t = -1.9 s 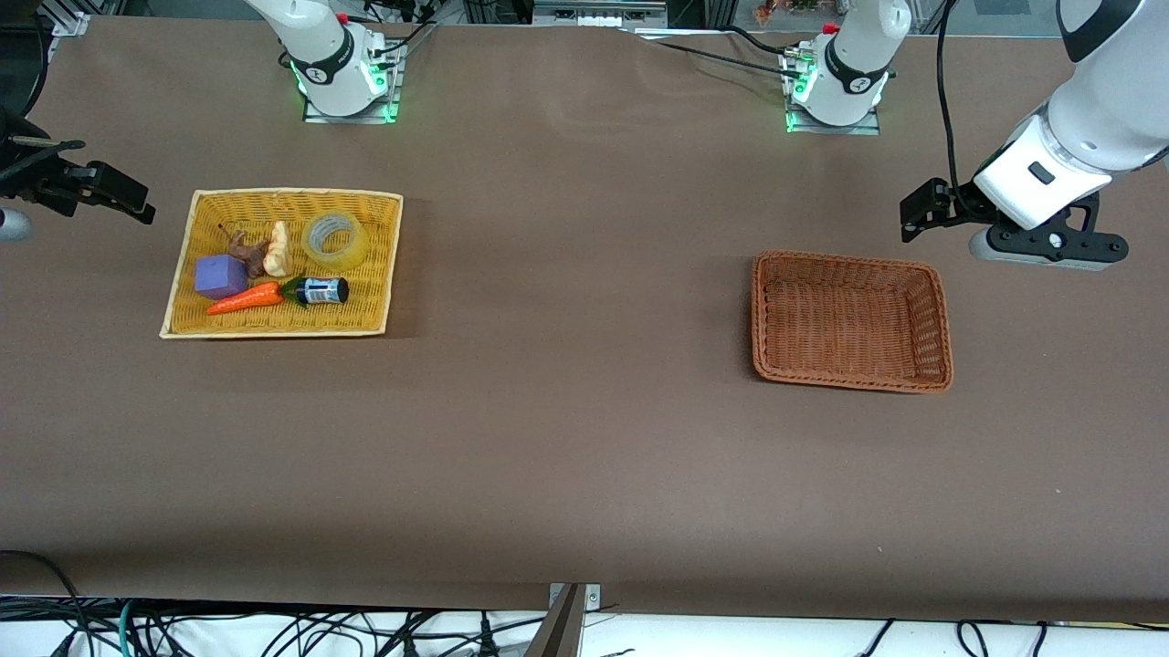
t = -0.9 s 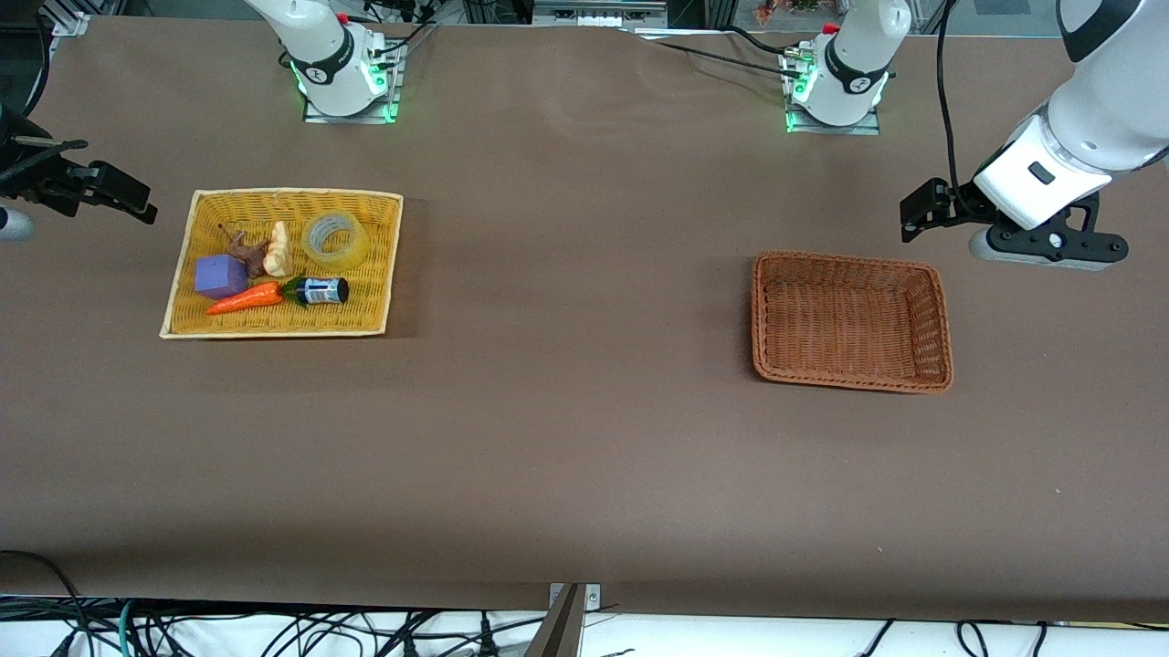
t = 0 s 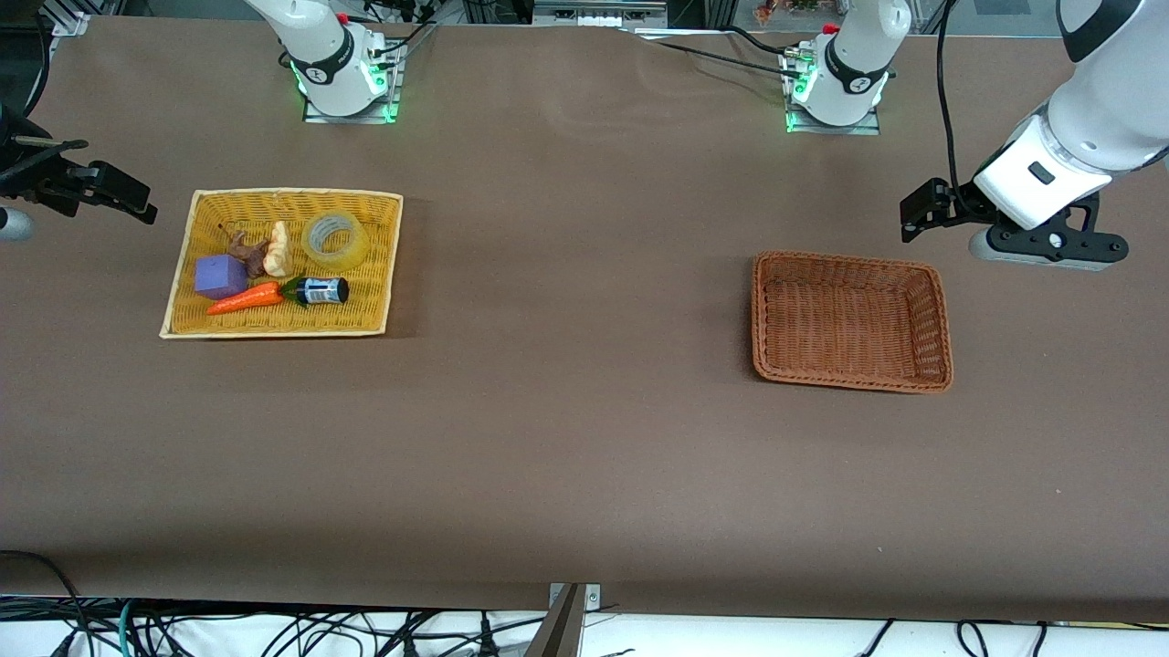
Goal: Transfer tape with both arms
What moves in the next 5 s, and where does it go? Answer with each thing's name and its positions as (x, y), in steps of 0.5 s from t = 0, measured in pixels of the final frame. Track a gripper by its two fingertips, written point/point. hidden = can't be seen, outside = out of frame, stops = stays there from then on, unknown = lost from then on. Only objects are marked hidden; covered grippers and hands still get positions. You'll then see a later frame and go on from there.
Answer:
robot's right gripper: (78, 210)/(150, 217) (78, 210)/(150, 217) (79, 213)/(151, 220) (133, 246)/(198, 250) (251, 255)/(303, 263) (304, 243)/(352, 252) (327, 238)/(372, 245) (338, 236)/(381, 242) (349, 238)/(383, 243) (363, 244)/(373, 245) (352, 242)/(363, 243)

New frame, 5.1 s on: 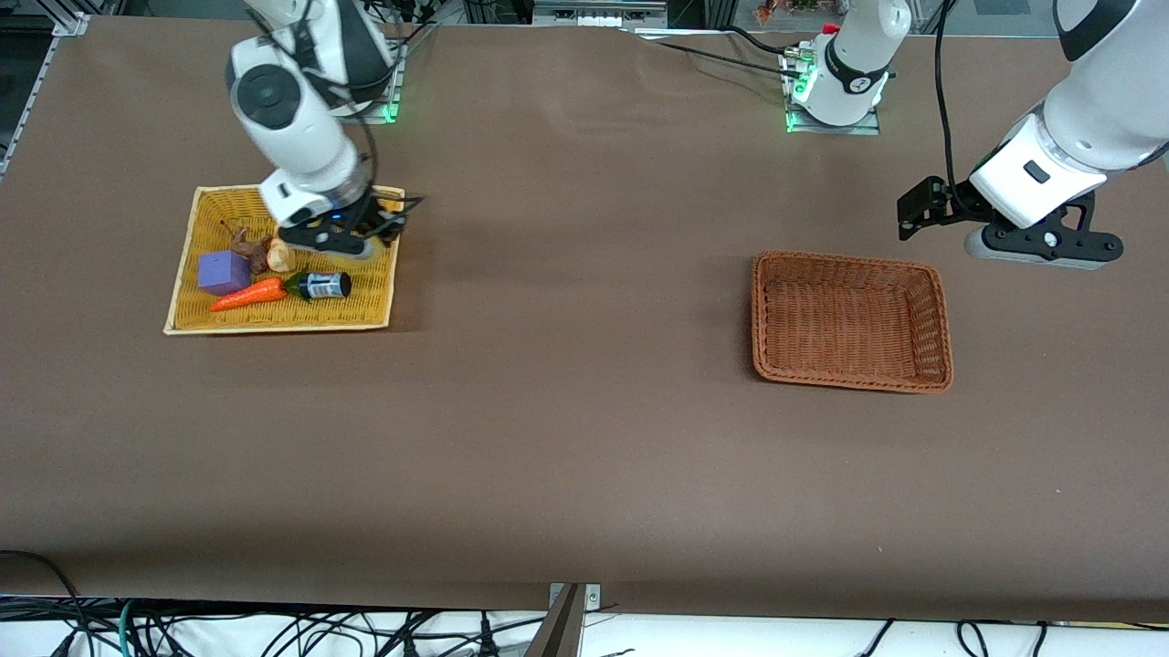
yellow tape roll: (354, 228) (487, 247) (561, 270) (570, 272) hidden hidden hidden (570, 272) (570, 272) (570, 273) (600, 276)
robot's left gripper: (904, 233)/(975, 240) (906, 233)/(977, 240) (906, 233)/(977, 240) (905, 230)/(976, 238) (901, 231)/(971, 239) (860, 232)/(927, 245) (719, 229)/(777, 246) (608, 248)/(658, 261) (574, 266)/(619, 276) (582, 273)/(607, 279) (604, 278)/(614, 280)
robot's right gripper: (379, 241)/(391, 243) (530, 249)/(542, 252) (590, 277)/(600, 280) (584, 278)/(603, 285) (563, 283)/(607, 293) (406, 314)/(467, 309) (179, 329)/(243, 318) (61, 268)/(132, 259) (30, 208)/(103, 211) (56, 221)/(123, 229) (57, 226)/(124, 234)

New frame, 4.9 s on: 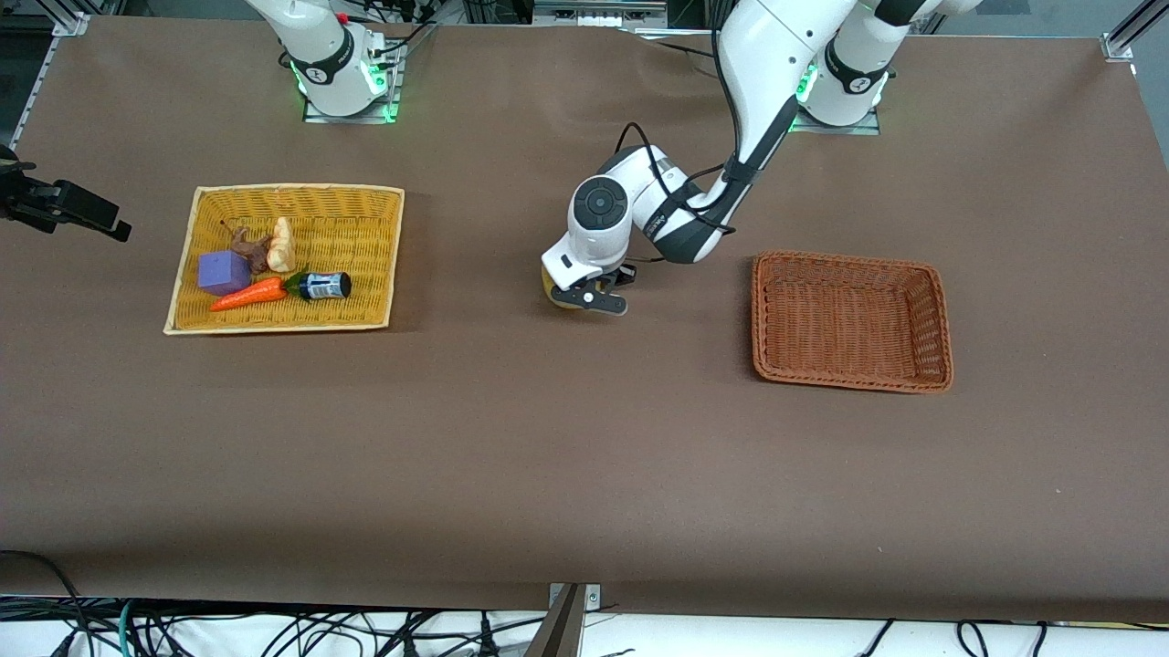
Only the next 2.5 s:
yellow tape roll: (572, 277) (672, 274) (801, 297) (851, 313) stops
robot's left gripper: (591, 279)/(601, 281) (699, 278)/(712, 278) (828, 305)/(841, 308) (858, 315)/(883, 325) (851, 295)/(908, 319) (926, 264)/(1002, 280)

